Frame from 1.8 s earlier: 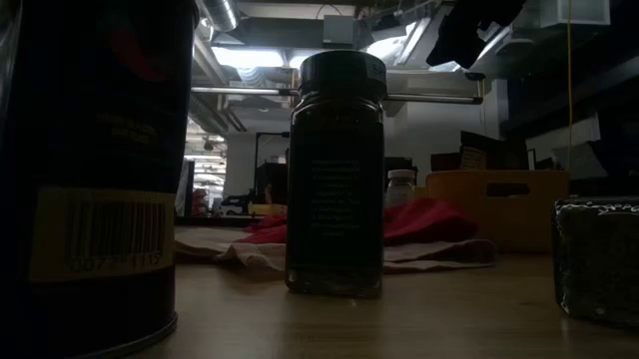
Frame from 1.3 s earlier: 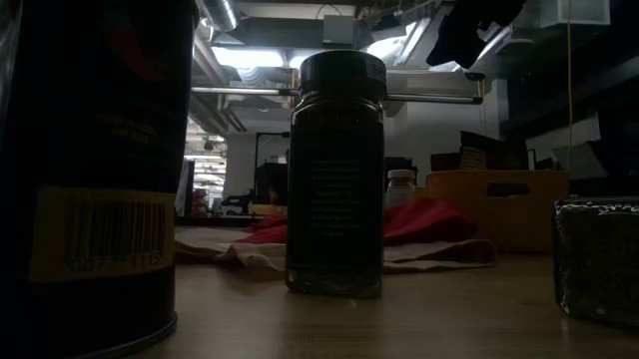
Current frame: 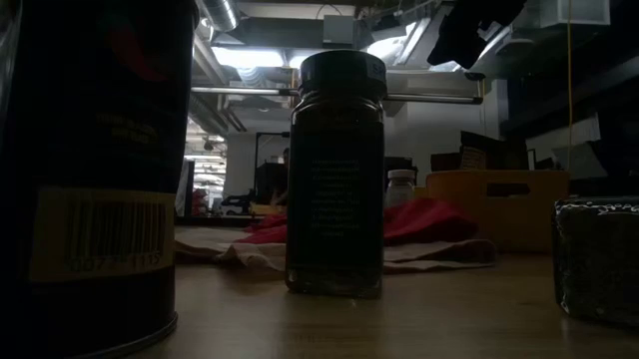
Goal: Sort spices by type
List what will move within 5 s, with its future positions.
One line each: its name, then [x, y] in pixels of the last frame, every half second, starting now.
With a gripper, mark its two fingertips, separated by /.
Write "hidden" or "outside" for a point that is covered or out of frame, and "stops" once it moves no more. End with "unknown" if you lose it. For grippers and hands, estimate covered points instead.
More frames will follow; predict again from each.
black spice can with yellow lid: [88, 165] [88, 165] [88, 165] [88, 165] [88, 165] [88, 165] [88, 165] [88, 165] [110, 163] [121, 162] [169, 161]
left gripper: outside outside outside outside outside outside outside outside [65, 49]/[50, 99] [79, 47]/[63, 97] [139, 54]/[118, 104]
right gripper: [429, 63]/[467, 67] [429, 63]/[467, 67] [429, 63]/[467, 67] [429, 63]/[467, 67] [429, 63]/[467, 67] [429, 63]/[467, 67] [426, 58]/[465, 64] [421, 49]/[460, 60] [426, 30]/[462, 50] [434, 25]/[465, 48] [433, 44]/[462, 57]

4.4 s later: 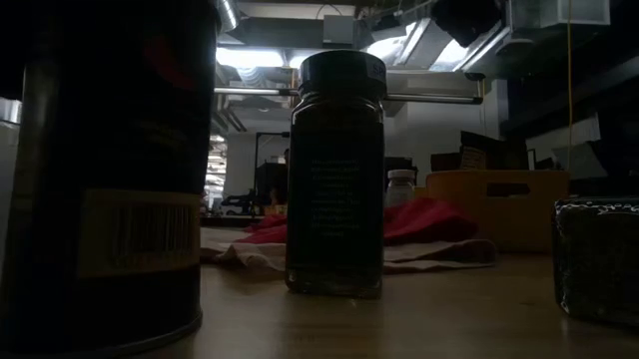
black spice can with yellow lid: [110, 163] [167, 162] [180, 161] [194, 160] [205, 160] [217, 162] [231, 165] [231, 165] [232, 165] [236, 166] [238, 166]
left gripper: [65, 45]/[50, 95] [135, 55]/[115, 105] [154, 53]/[133, 101] [174, 51]/[150, 98] [190, 50]/[165, 95] [207, 52]/[180, 98] [223, 55]/[195, 100] [225, 59]/[197, 106] [230, 76]/[207, 122] [240, 80]/[215, 124] [240, 84]/[215, 122]
right gripper: [434, 20]/[465, 46] [433, 44]/[462, 57] stops

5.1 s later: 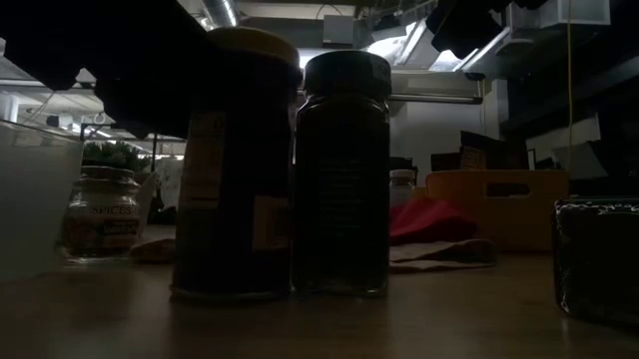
black spice can with yellow lid: [239, 167] [236, 162] [168, 10] hidden hidden hidden hidden hidden hidden hidden hidden
square glass spice jar with dark green lid: [342, 176] [403, 175] stops
translucent plastic bin: [32, 199] [32, 199] [32, 199] [32, 199] [32, 199] [32, 199] [32, 199] [36, 199] [42, 199] stops
left gripper: [240, 85]/[215, 122] [230, 75]/[215, 115] outside outside outside outside outside outside outside outside outside

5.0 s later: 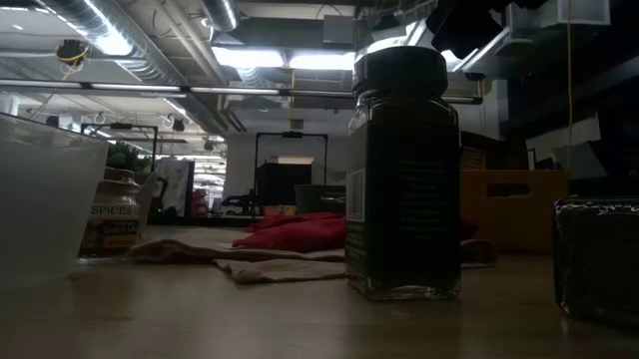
right gripper: [433, 44]/[462, 57] [433, 44]/[462, 57] [431, 43]/[461, 57] [426, 35]/[458, 53] [473, 21]/[504, 45] [519, 3]/[539, 20] [467, 80]/[477, 100] [449, 108]/[464, 130] [446, 108]/[462, 130] [445, 106]/[459, 96] [434, 105]/[451, 71]

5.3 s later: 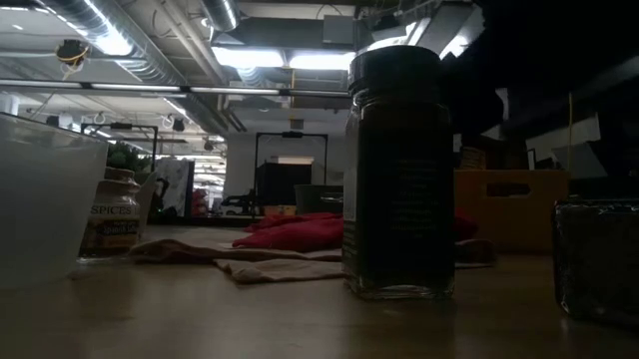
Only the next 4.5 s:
square glass spice jar with dark green lid: [398, 175] [398, 175] [389, 175] [360, 119] [215, 35] [74, 35] [53, 117] [52, 148] [44, 158] [42, 160]
translucent plastic bin: [45, 198] [45, 198] [45, 198] [45, 198] [45, 198] [45, 198] [51, 198] [59, 198] [65, 198] [66, 198]
right gripper: [419, 105]/[442, 65] [401, 85]/[424, 80] [382, 78]/[407, 83] [350, 30]/[378, 40] outside outside [20, 35]/[55, 50] [16, 39]/[63, 54] [21, 14]/[67, 44] outside

